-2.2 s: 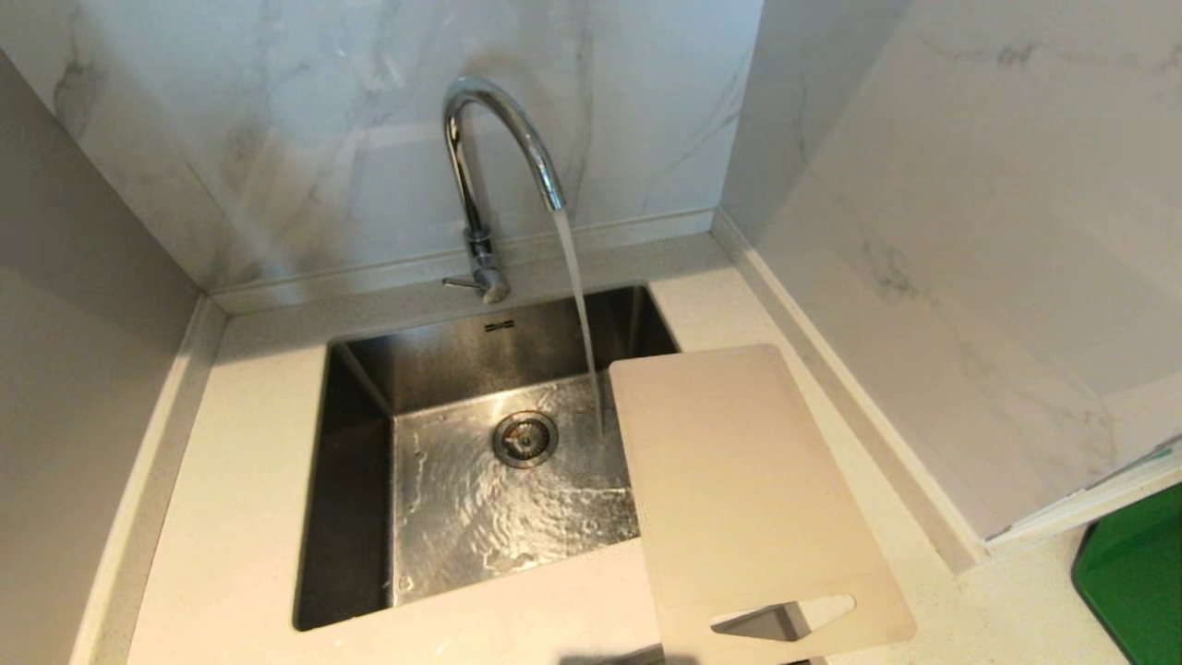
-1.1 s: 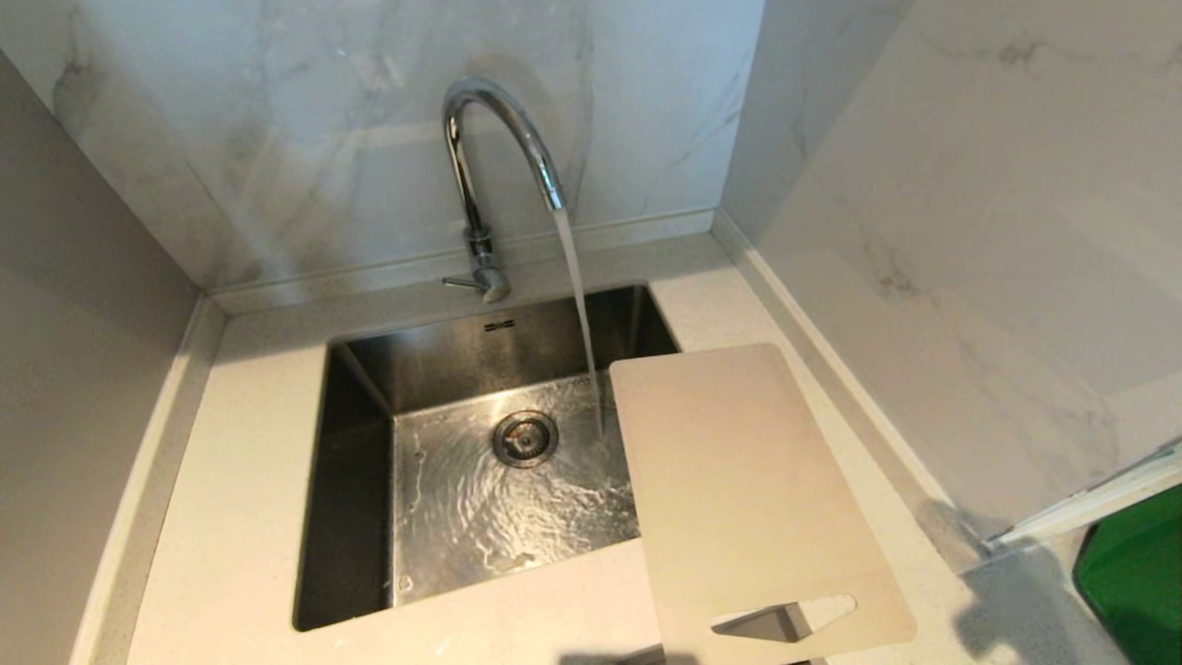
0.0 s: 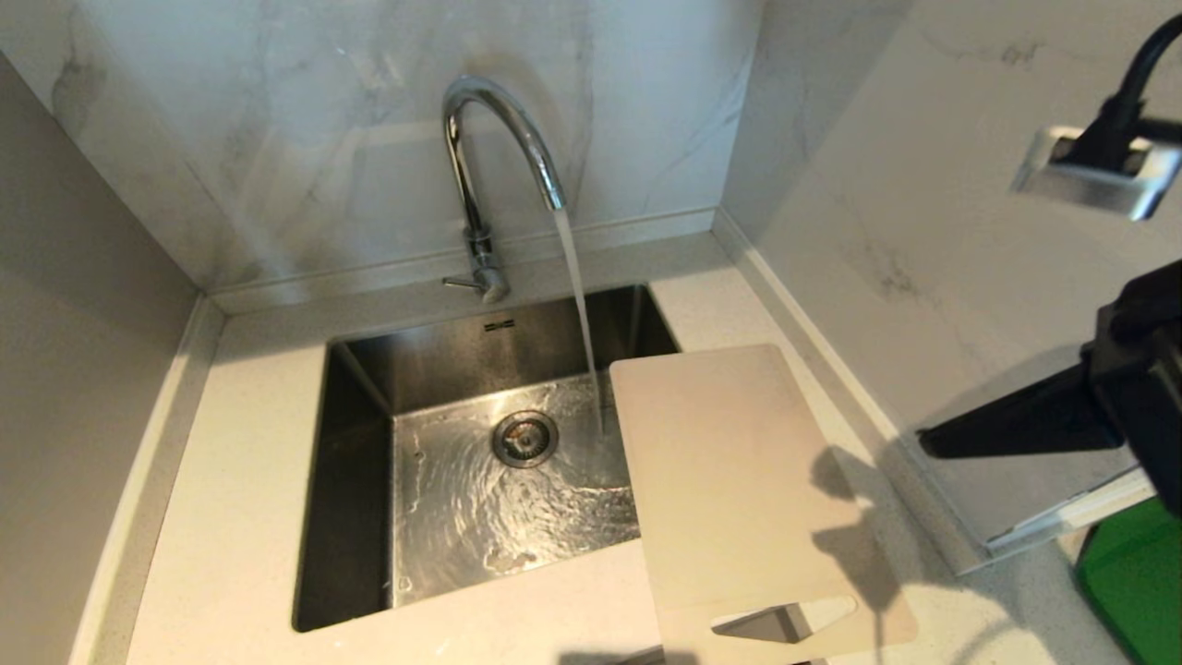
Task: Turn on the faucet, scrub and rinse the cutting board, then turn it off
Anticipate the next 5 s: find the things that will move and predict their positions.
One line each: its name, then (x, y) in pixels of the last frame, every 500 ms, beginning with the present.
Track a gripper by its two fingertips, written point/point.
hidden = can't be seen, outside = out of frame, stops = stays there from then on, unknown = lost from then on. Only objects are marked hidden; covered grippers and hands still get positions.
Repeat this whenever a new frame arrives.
robot's right gripper: (937, 451)/(937, 449) (880, 606)/(881, 605) (866, 657)/(867, 656) outside outside outside/(846, 661) outside outside outside/(809, 656) outside/(809, 629) outside/(799, 627)

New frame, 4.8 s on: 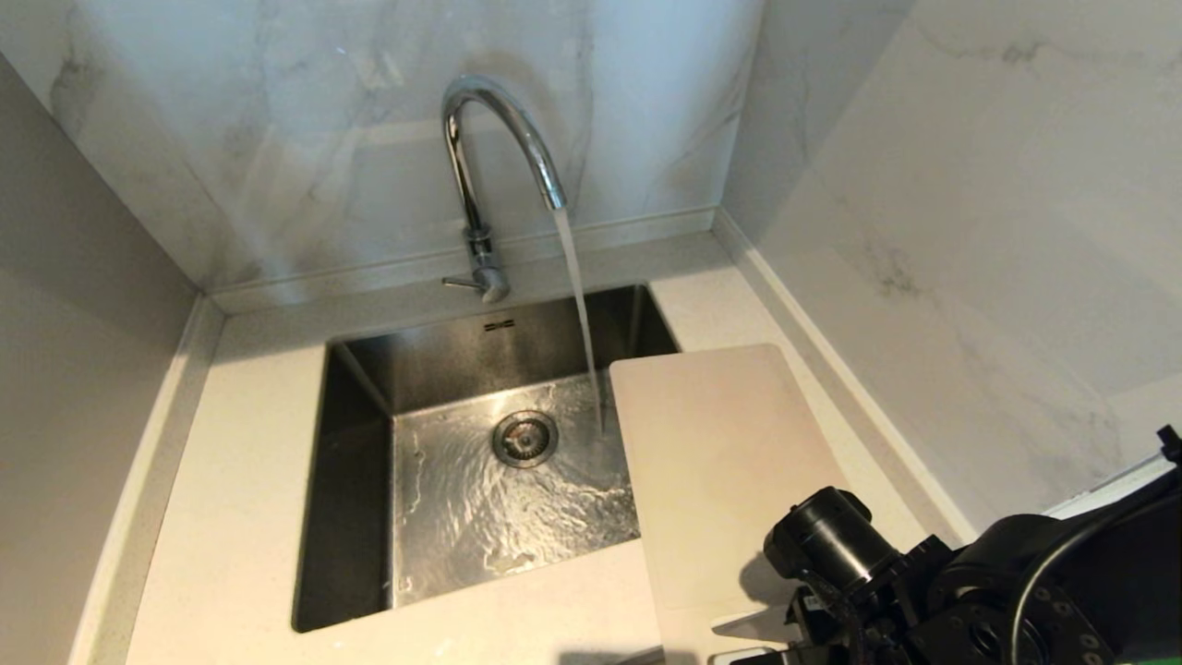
beige cutting board: (739, 499) (739, 499) (739, 499) (739, 499) (739, 499) (739, 502) (739, 507) (739, 508) (739, 508) (738, 519) (739, 528)
robot's right gripper: outside/(800, 623) outside/(791, 622) outside/(791, 626) outside/(779, 631) outside/(774, 648) outside/(779, 662) outside outside outside outside outside

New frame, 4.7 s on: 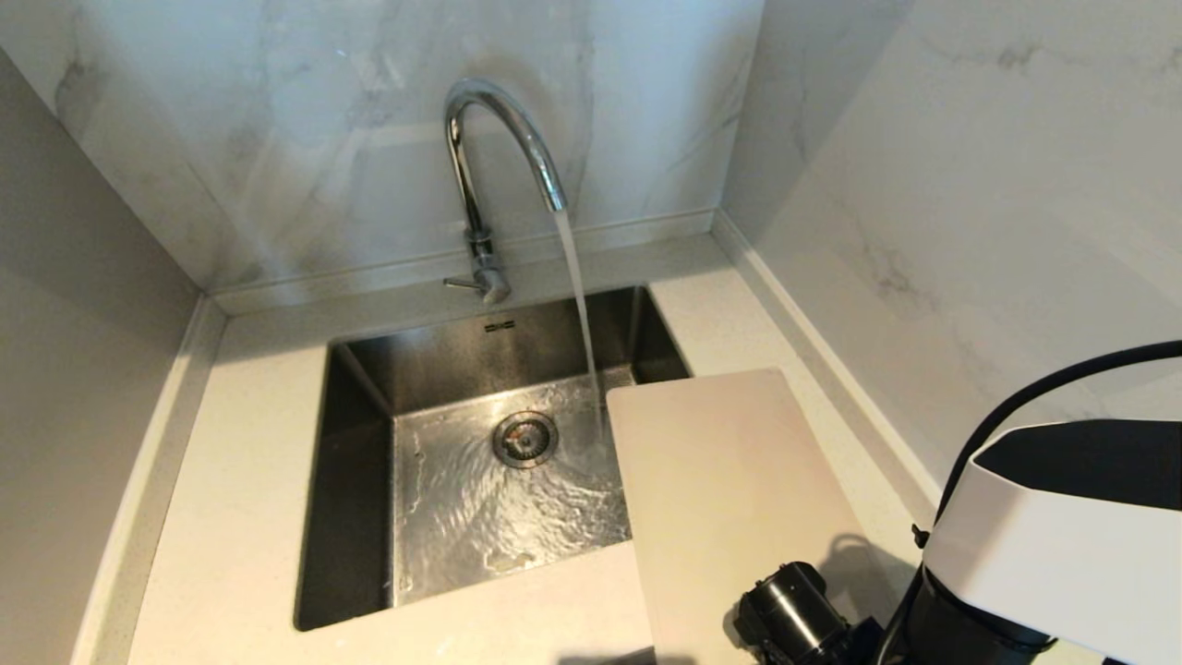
beige cutting board: (737, 528) (740, 528) (743, 527) (747, 526) (768, 517) (771, 486) (774, 455) (761, 451) (747, 451) (731, 453) (701, 489)
robot's right gripper: outside outside outside outside/(804, 662) (847, 641)/(839, 623) (851, 567)/(845, 553) (845, 513)/(839, 501) (847, 487)/(841, 476) (834, 483)/(828, 471) (828, 484)/(821, 474) (809, 529)/(801, 520)

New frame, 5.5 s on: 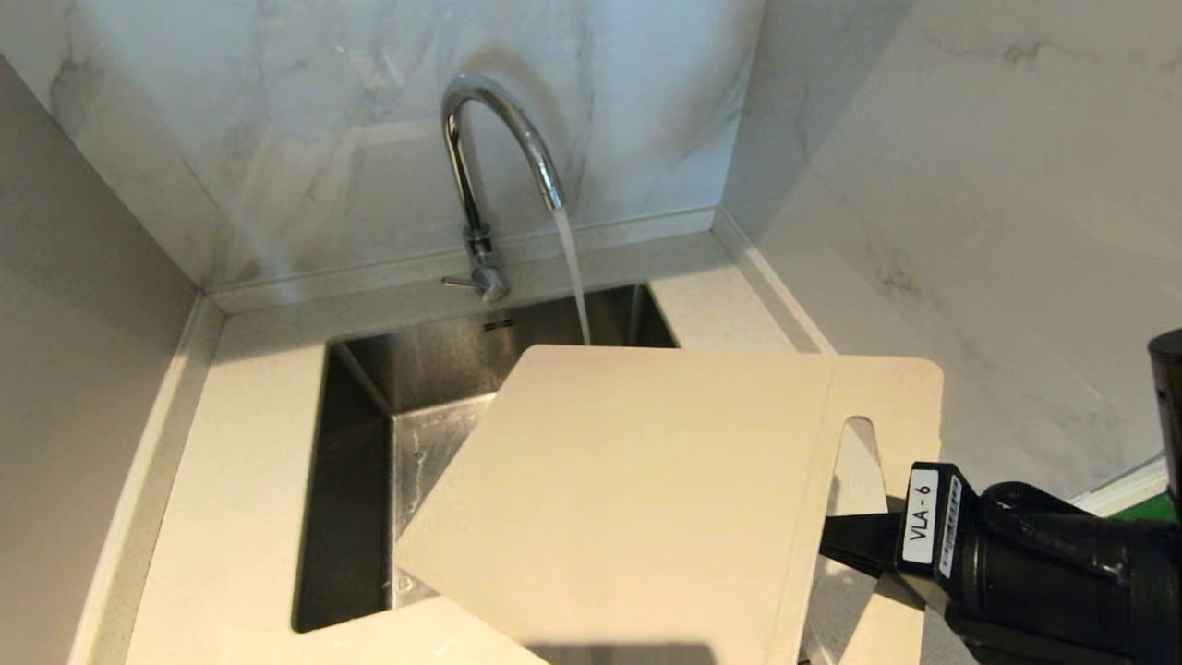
beige cutting board: (687, 514) (688, 515) (672, 477) (655, 449) (636, 421) (619, 409) (604, 391) (588, 375) (580, 372) (570, 374) (557, 376)
robot's right gripper: (808, 533)/(800, 526) (809, 526)/(801, 521) (784, 463)/(776, 459) (759, 429)/(751, 426) (732, 404)/(724, 401) (709, 397)/(702, 395) (689, 374)/(682, 372) (675, 357)/(668, 355) (662, 360)/(656, 358) (644, 352)/(638, 350) (620, 350)/(614, 348)

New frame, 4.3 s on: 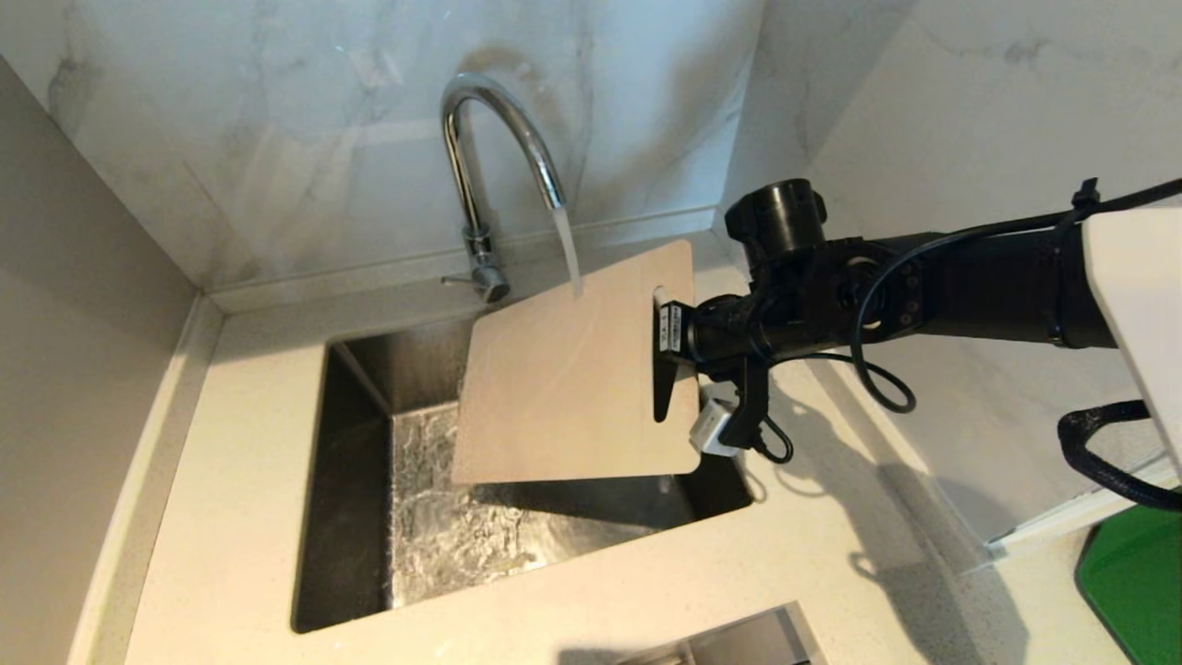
beige cutting board: (576, 373) (563, 375) (550, 377) (543, 377) (545, 393) (548, 393) (560, 396) (585, 403) (602, 408) (599, 401) (591, 398)
robot's right gripper: (657, 359)/(650, 357) (630, 344)/(624, 342) (616, 356)/(610, 354) (616, 354)/(609, 352) (621, 367)/(615, 365) (634, 357)/(627, 355) (657, 364)/(650, 361) (688, 381)/(680, 378) (704, 385)/(697, 381) (706, 387)/(698, 383) (705, 371)/(698, 367)

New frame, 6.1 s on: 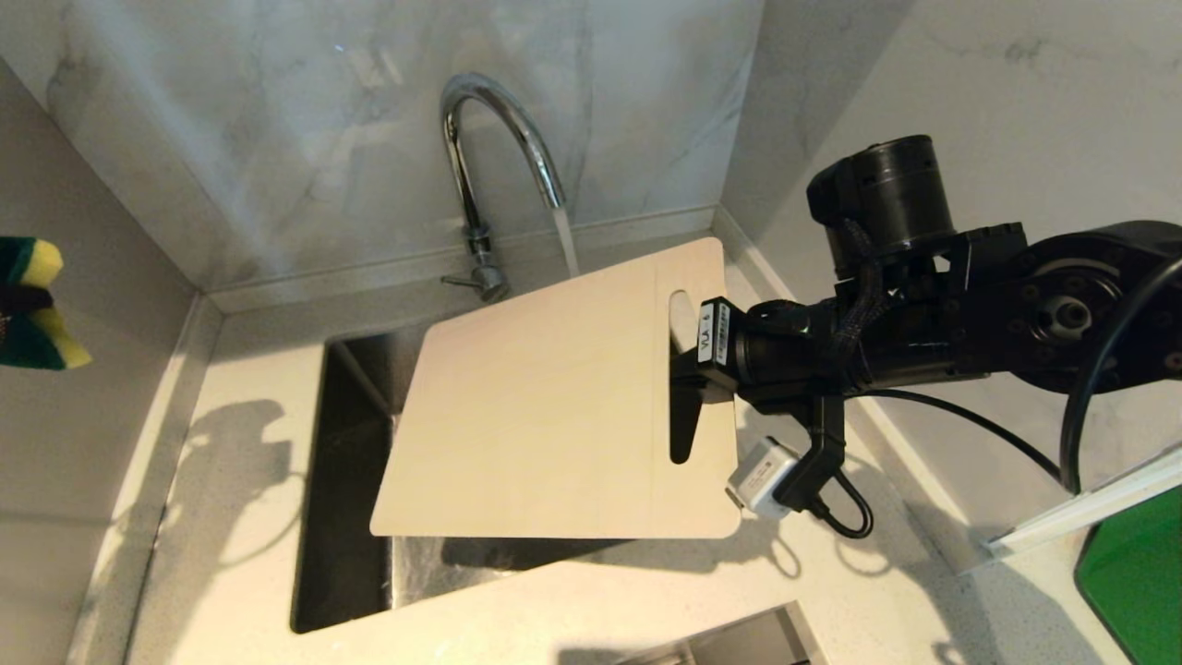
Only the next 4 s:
beige cutting board: (563, 401) (554, 400) (543, 432) (530, 462) (541, 457) (541, 450) (529, 451) stops
yellow and green sponge: (31, 305) (203, 315) (401, 307) (504, 325) (500, 370) (445, 401) (344, 397) (353, 358) (440, 304)
robot's left gripper: (39, 311)/(42, 310) (213, 319)/(215, 318) (407, 310)/(409, 309) (521, 326)/(523, 324) (515, 374)/(518, 373) (447, 406)/(449, 405) (341, 411)/(343, 410) (279, 330)/(281, 329) (420, 283)/(422, 282)
robot's right gripper: (670, 379)/(663, 375) (664, 379)/(657, 375) (645, 404)/(638, 401) (633, 424)/(626, 421) (636, 418)/(629, 415) stops

